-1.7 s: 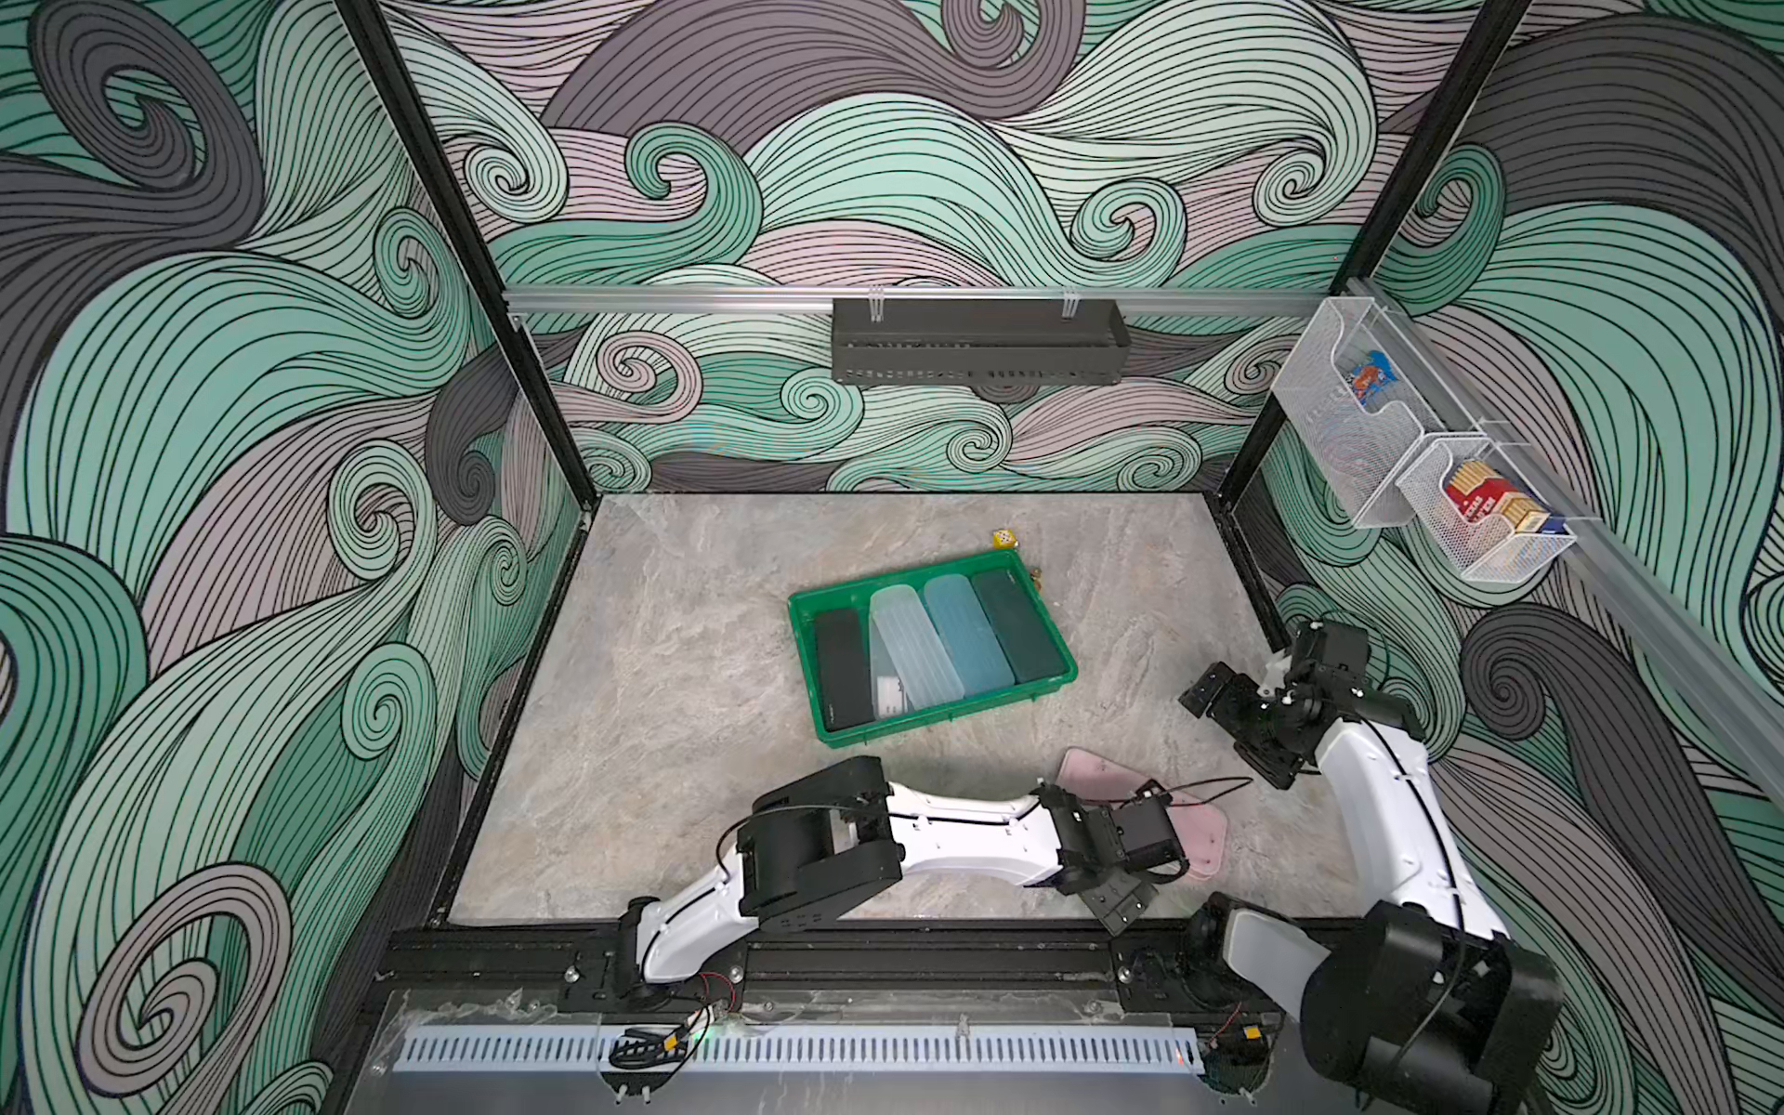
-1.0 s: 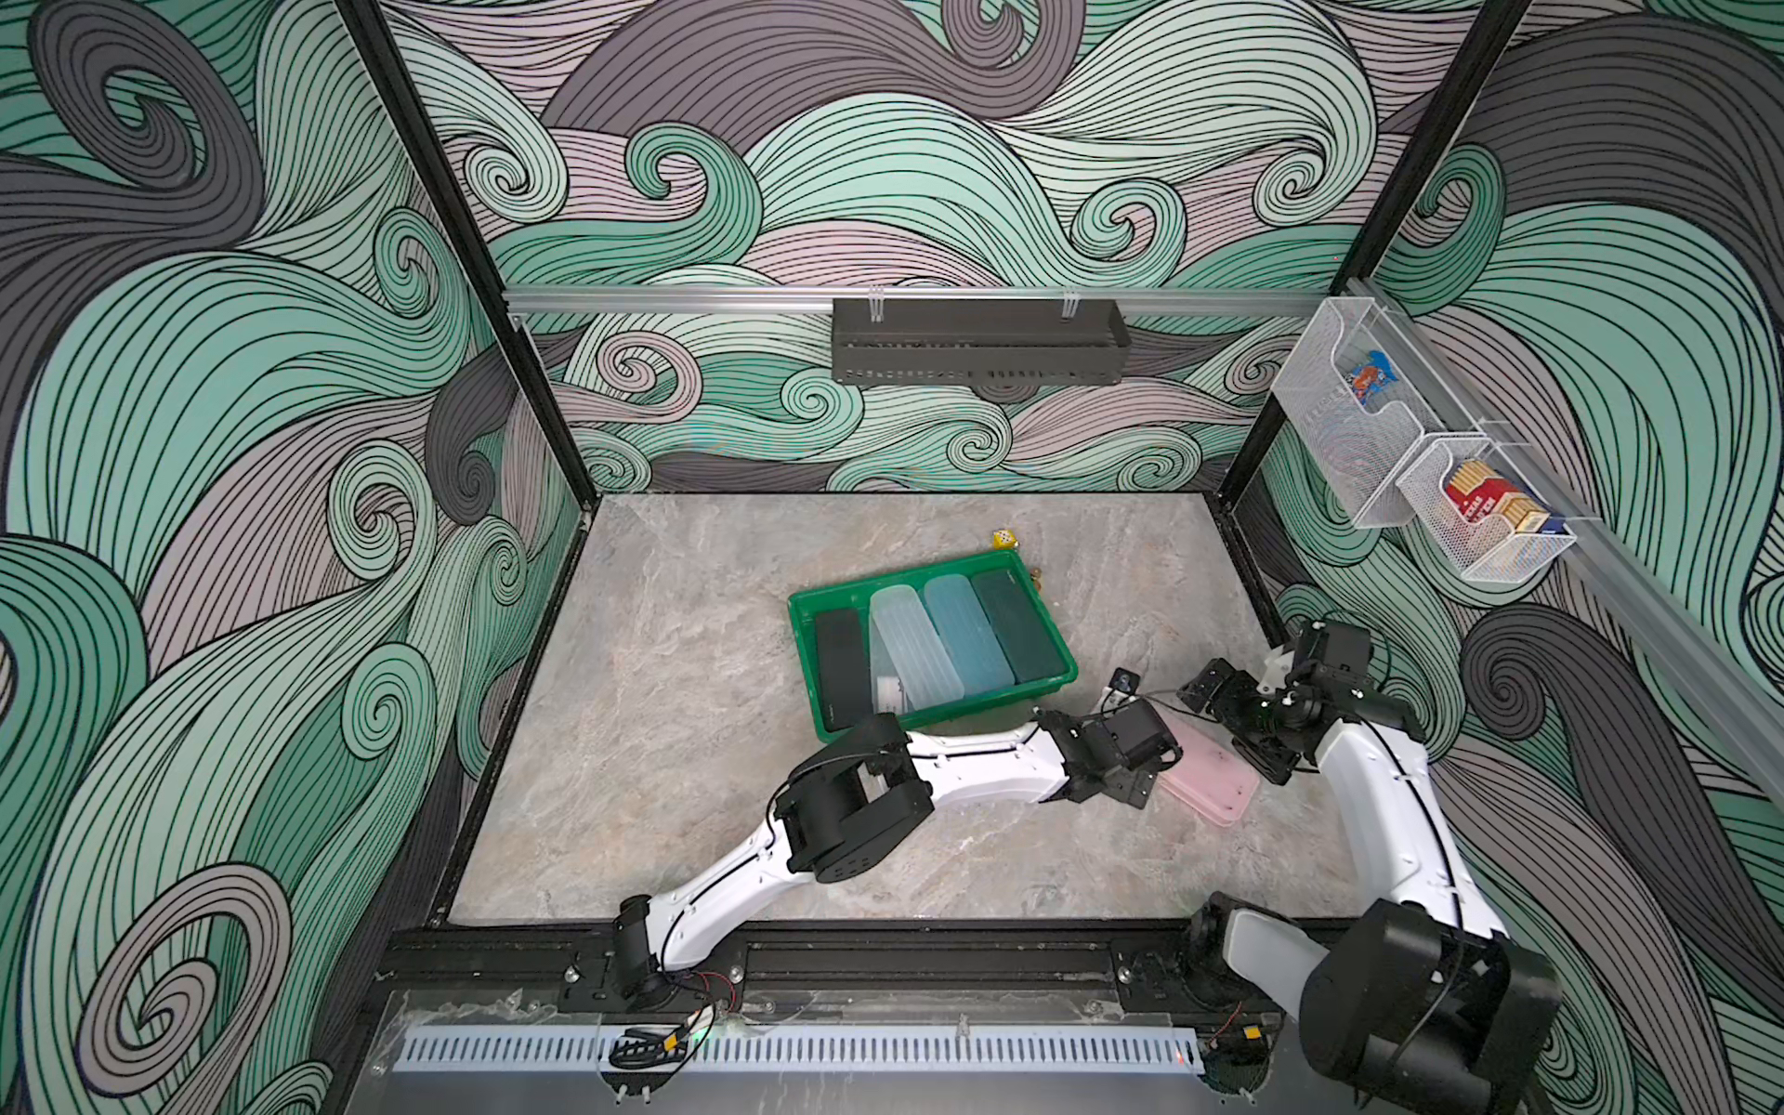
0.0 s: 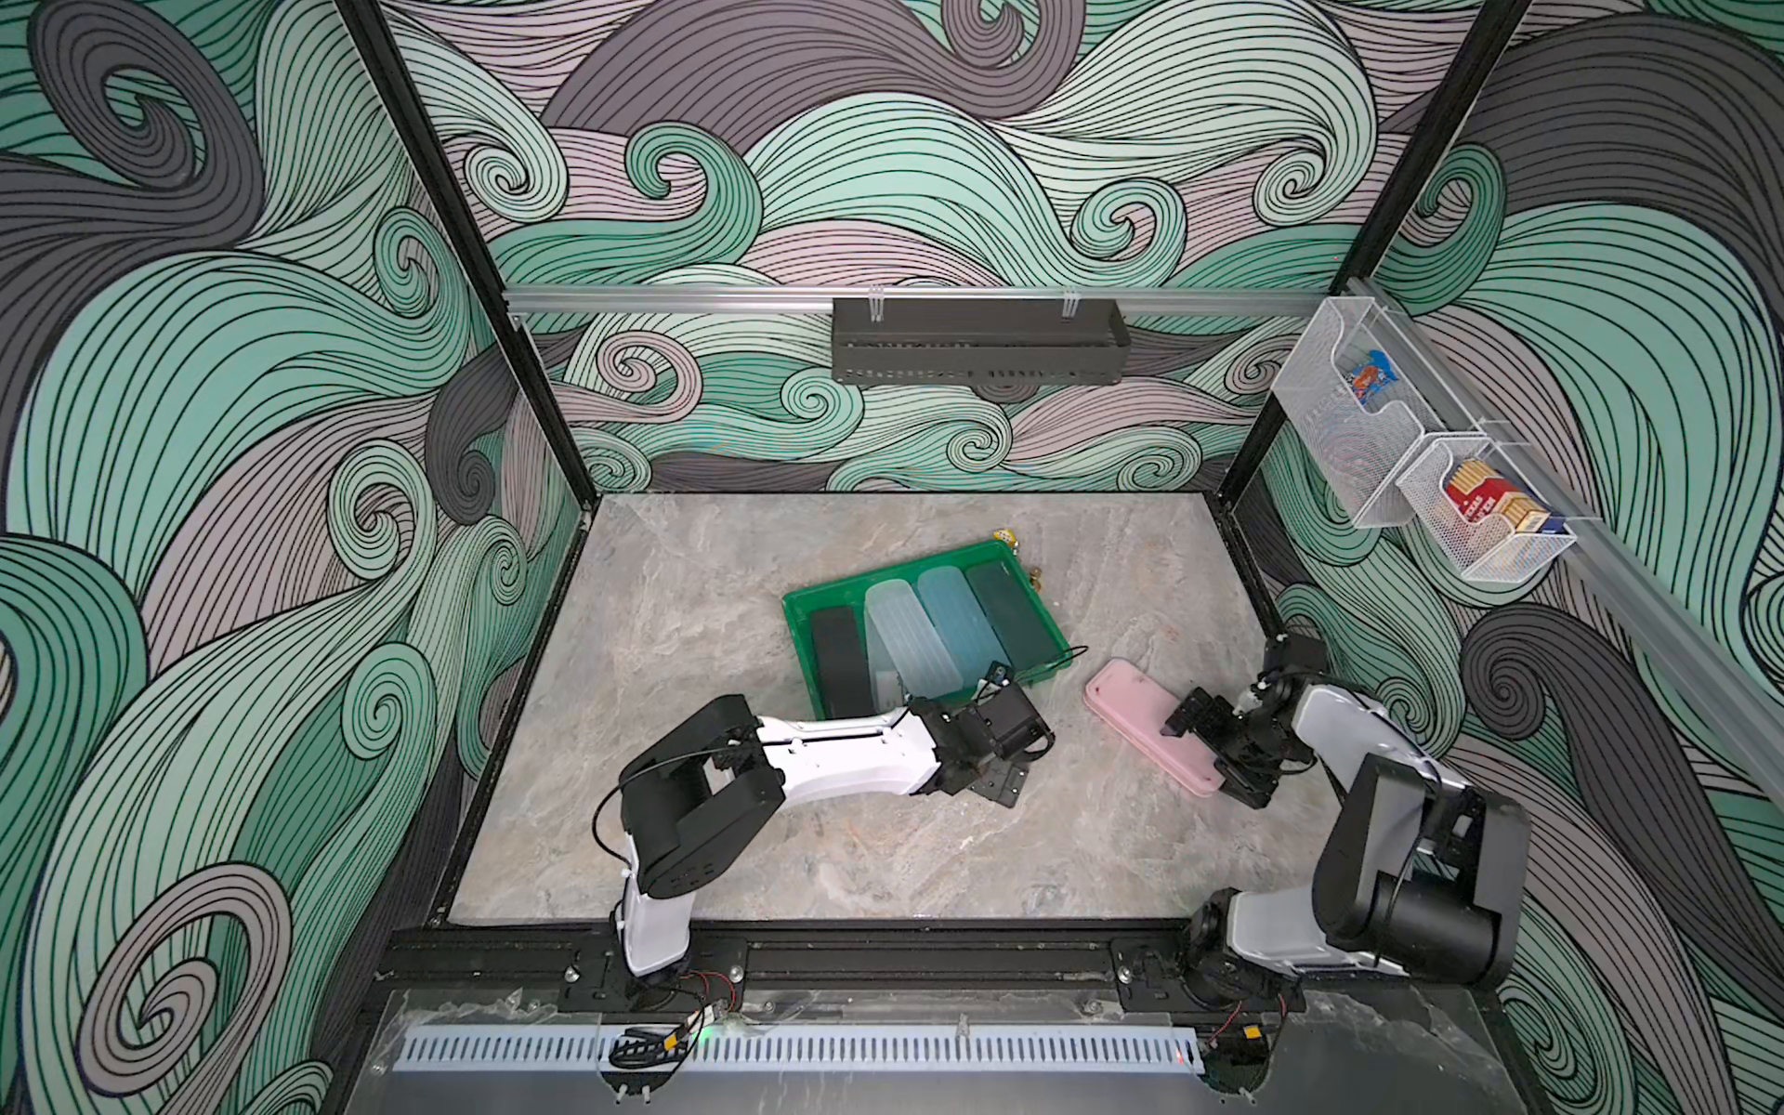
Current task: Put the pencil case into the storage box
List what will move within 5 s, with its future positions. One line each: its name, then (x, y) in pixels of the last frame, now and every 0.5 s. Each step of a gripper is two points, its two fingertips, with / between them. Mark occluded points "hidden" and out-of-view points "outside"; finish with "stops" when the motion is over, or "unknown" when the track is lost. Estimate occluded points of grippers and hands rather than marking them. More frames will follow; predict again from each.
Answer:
pink pencil case: (1157, 728) (1132, 690) (1113, 660) (1115, 658) (1115, 658) (1117, 658) (1117, 657) (1113, 652) (1106, 649) stops
robot's left gripper: (947, 736)/(1011, 767) (907, 752)/(969, 785) (813, 735)/(877, 756) (767, 699)/(829, 711) stops
robot's right gripper: (1164, 732)/(1220, 787) (1106, 698)/(1156, 744) (1101, 682)/(1153, 724) (1131, 682)/(1185, 725) (1110, 659)/(1170, 678) (1090, 639)/(1149, 629) (1085, 663)/(1143, 644) (1085, 652)/(1137, 636) (1073, 655)/(1120, 642) (1074, 663)/(1133, 649) (1074, 650)/(1131, 634)

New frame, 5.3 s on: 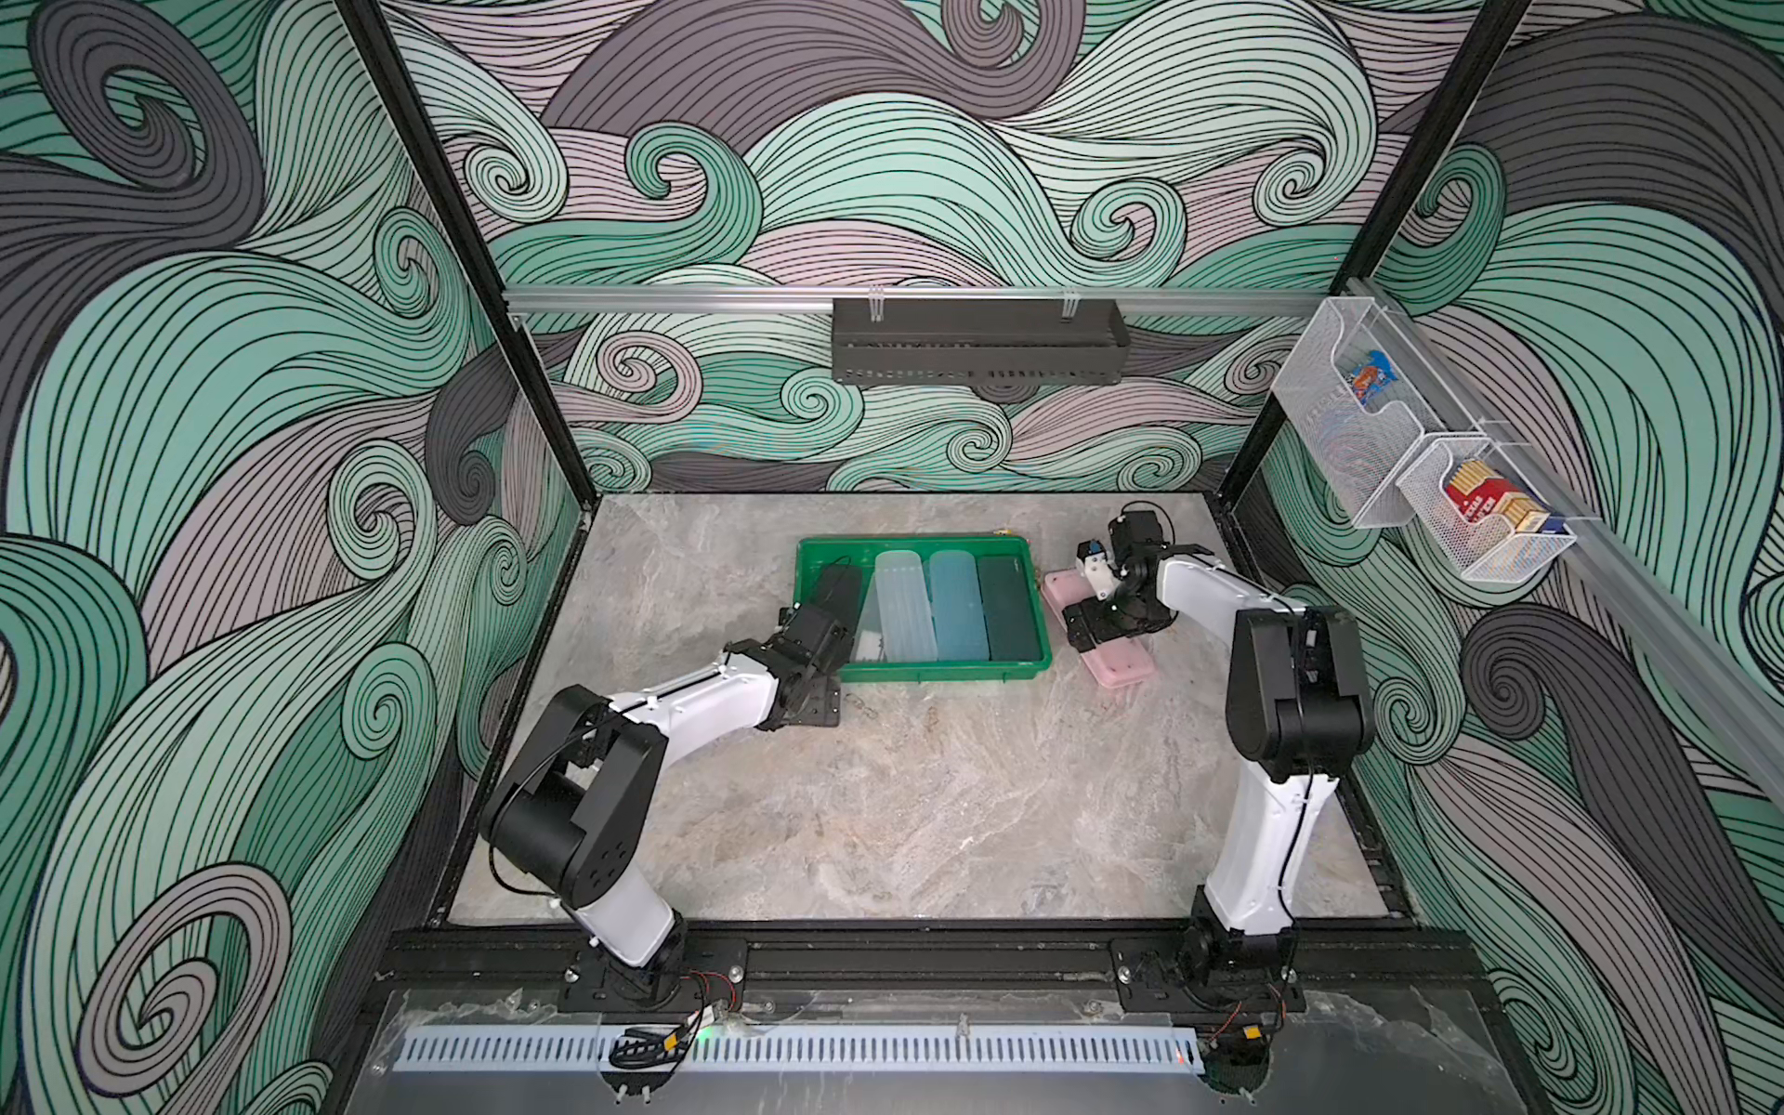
pink pencil case: (1098, 633) (1091, 630) (1086, 643) (1084, 645) (1081, 642) (1073, 639) (1067, 650) (1061, 652) (1079, 650) (1086, 620) (998, 585)
robot's right gripper: (1071, 643)/(1127, 626) (1065, 636)/(1116, 624) (1061, 645)/(1107, 640) (1065, 660)/(1121, 655) (1046, 668)/(1101, 656) (1052, 663)/(1084, 661) (1064, 655)/(1085, 659) (1052, 666)/(1063, 671) (1079, 662)/(1083, 664) (1088, 637)/(1091, 638) (997, 596)/(1000, 597)

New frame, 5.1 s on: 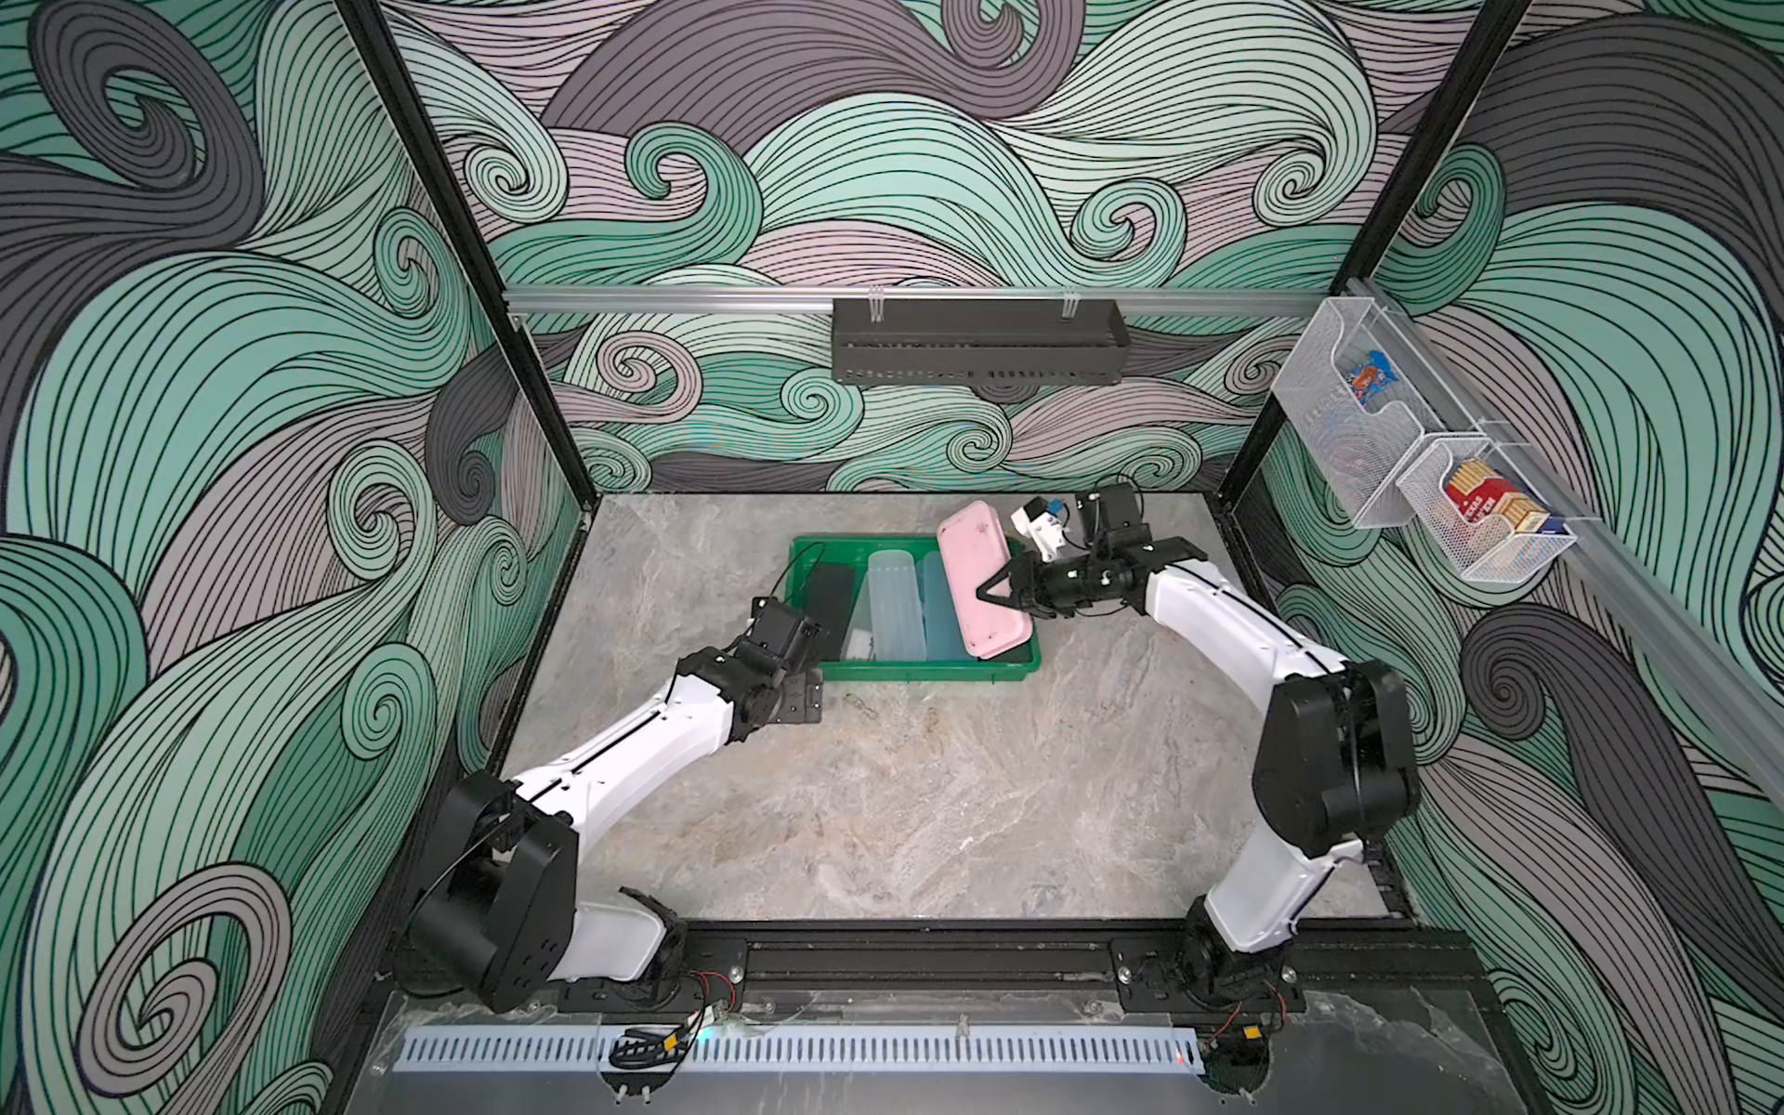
pink pencil case: (984, 580) (920, 588) (874, 580) (849, 573) (832, 580) (830, 600) stops
robot's left gripper: (735, 692)/(804, 692) (727, 690)/(797, 689) (710, 685)/(781, 681) (706, 689)/(777, 684) (705, 694)/(776, 689) (705, 694)/(776, 689) (706, 696)/(777, 690) (710, 699)/(781, 695) (712, 702)/(782, 698) (712, 701)/(782, 697) (710, 651)/(780, 650)
robot's right gripper: (983, 596)/(986, 597) (919, 600)/(922, 601) (876, 575)/(878, 576) (847, 588)/(849, 590) (828, 592)/(831, 594) (827, 599)/(870, 623) (846, 567)/(890, 587) (892, 578)/(938, 594) (879, 594)/(924, 608) (887, 598)/(932, 612) (1050, 581)/(1099, 597)

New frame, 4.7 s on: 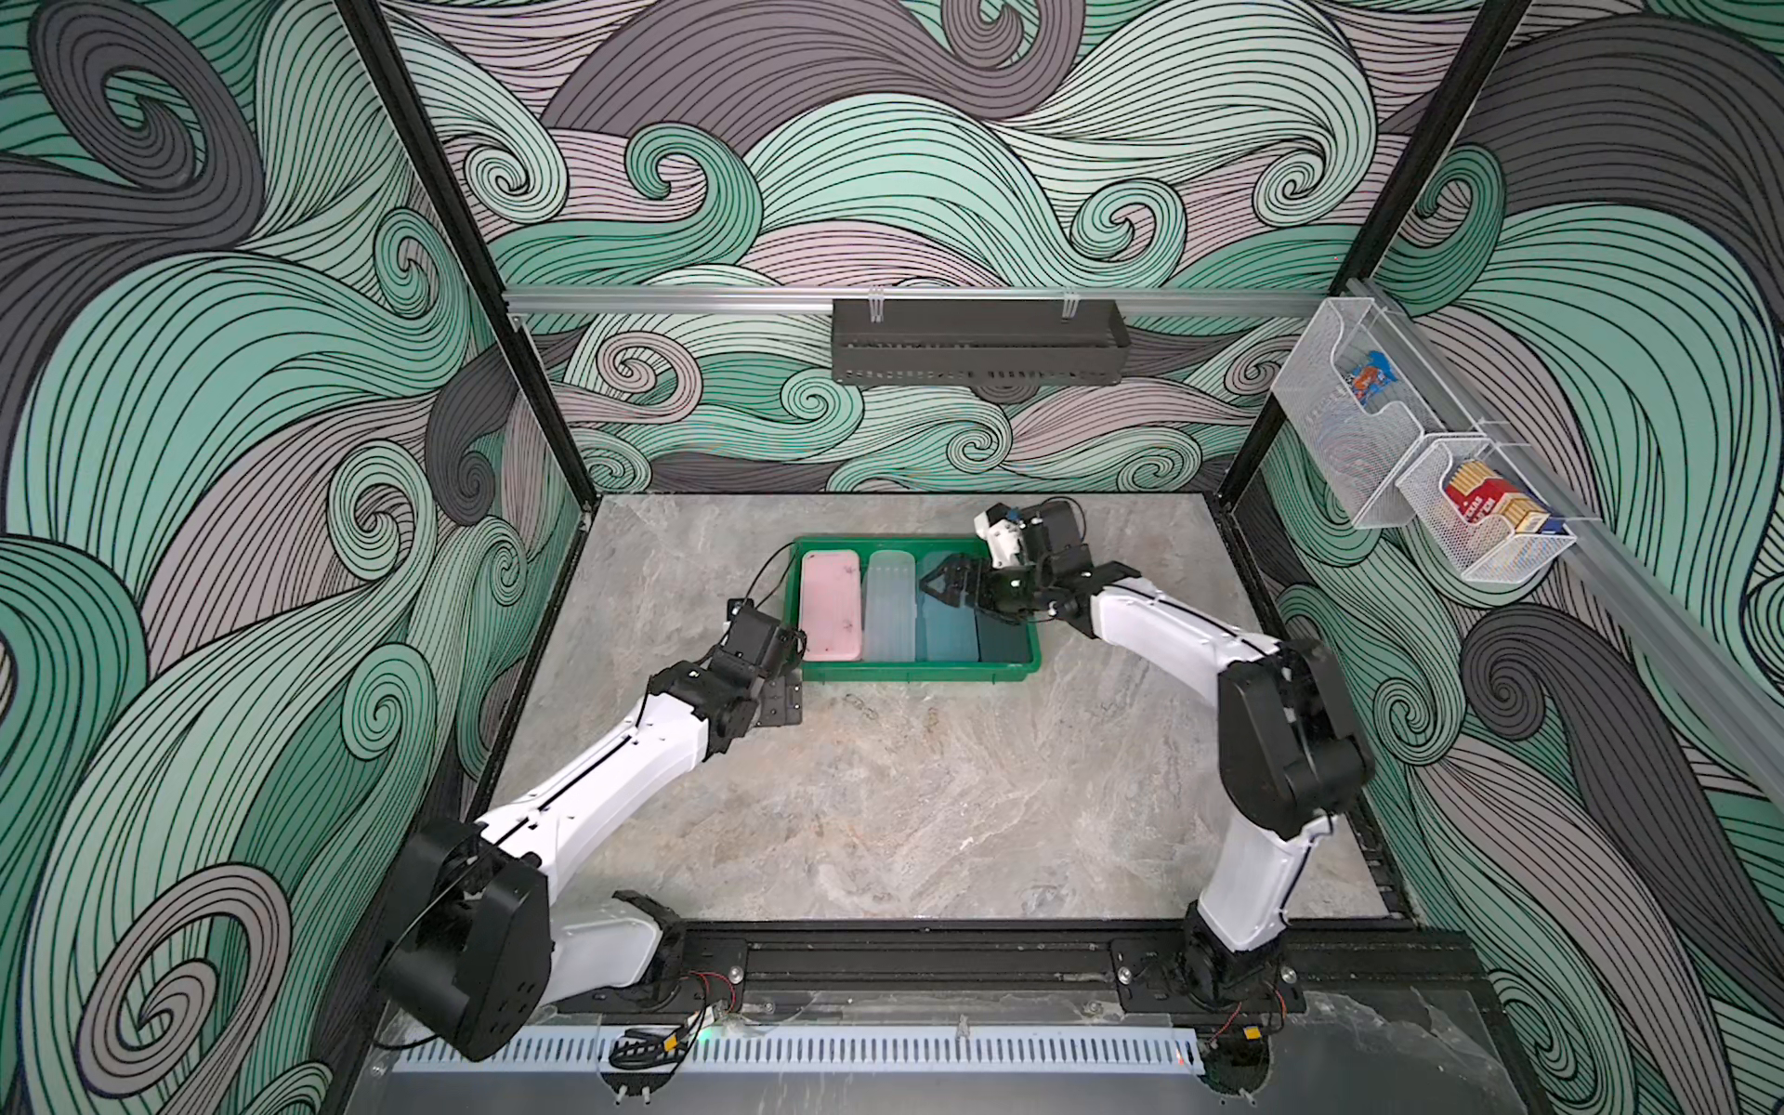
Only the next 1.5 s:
robot's left gripper: (712, 692)/(783, 689) (697, 655)/(764, 653) (701, 653)/(763, 661) (680, 642)/(742, 644)
robot's right gripper: (922, 584)/(967, 599) (1076, 635)/(1133, 644) (1087, 634)/(1149, 631) (1091, 639)/(1156, 635)

